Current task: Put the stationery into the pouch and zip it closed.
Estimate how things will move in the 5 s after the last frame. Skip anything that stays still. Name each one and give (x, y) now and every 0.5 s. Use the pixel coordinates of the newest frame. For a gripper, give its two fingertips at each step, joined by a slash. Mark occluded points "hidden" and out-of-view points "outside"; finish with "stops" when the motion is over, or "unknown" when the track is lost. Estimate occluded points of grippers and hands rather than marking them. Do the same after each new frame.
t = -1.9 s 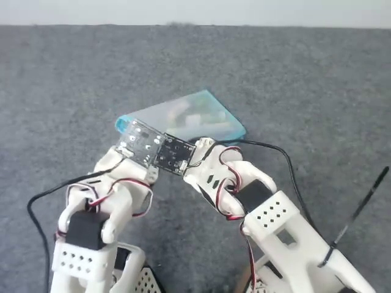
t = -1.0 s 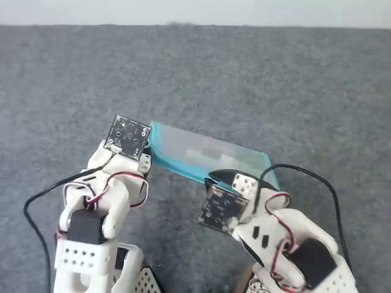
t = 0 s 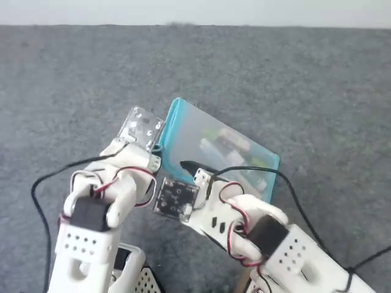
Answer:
translucent pouch with blue trim: (218, 152) (221, 142) (227, 143) (231, 158) (230, 157) (228, 157) (230, 155) (234, 153) (231, 157) (230, 156) (229, 165)
left gripper: (150, 145)/(154, 147) (153, 143)/(156, 145) (153, 143)/(157, 145) (153, 143)/(157, 145) (153, 143)/(157, 145) (153, 143)/(157, 145) (156, 144)/(159, 146) (160, 146)/(164, 148) stops
right gripper: (171, 182)/(180, 162) (182, 159)/(191, 147) (202, 150)/(208, 141) (212, 160)/(218, 152) (203, 169)/(212, 155) (195, 179)/(206, 159) (197, 173)/(207, 155) (206, 157)/(213, 146) (193, 154)/(201, 143) (184, 147)/(190, 140) (190, 153)/(194, 148)

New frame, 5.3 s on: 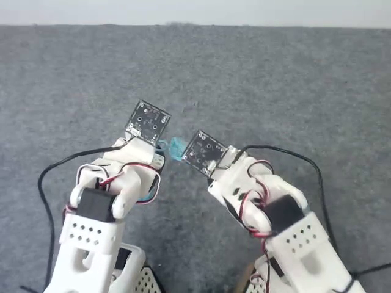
translucent pouch with blue trim: (226, 175) (221, 172) (220, 176) (220, 175) (219, 163) (218, 151) (221, 157) (226, 179) (225, 180) stops
left gripper: (153, 143)/(157, 145) (154, 143)/(158, 145) (157, 142)/(161, 144) (159, 143)/(163, 145) (159, 143)/(163, 145) (160, 143)/(163, 145) (161, 144)/(164, 146) (161, 146)/(165, 148) (153, 142)/(165, 144) (133, 133)/(166, 136) (120, 125)/(166, 130)
right gripper: (199, 160)/(202, 156) (188, 154)/(192, 151) (200, 160)/(204, 156) (202, 159)/(205, 155) (203, 144)/(207, 140) (203, 129)/(207, 124) (202, 108)/(207, 103) (209, 91)/(215, 87) (222, 92)/(227, 89) (241, 105)/(247, 103) (256, 121)/(262, 119)

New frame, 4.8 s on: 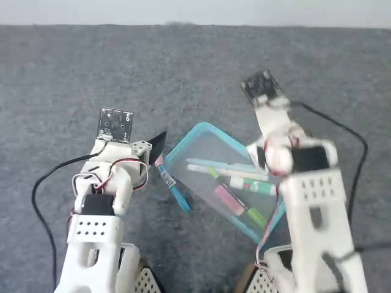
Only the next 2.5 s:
left gripper: (121, 127)/(166, 131) (119, 123)/(166, 128) (117, 120)/(167, 125) (117, 124)/(168, 131) (120, 162)/(173, 174) (120, 169)/(173, 183)
right gripper: (252, 114)/(258, 111) (261, 133)/(268, 131) (271, 152)/(277, 151) (278, 169)/(284, 168) (276, 177)/(282, 175) (276, 178)/(282, 176)

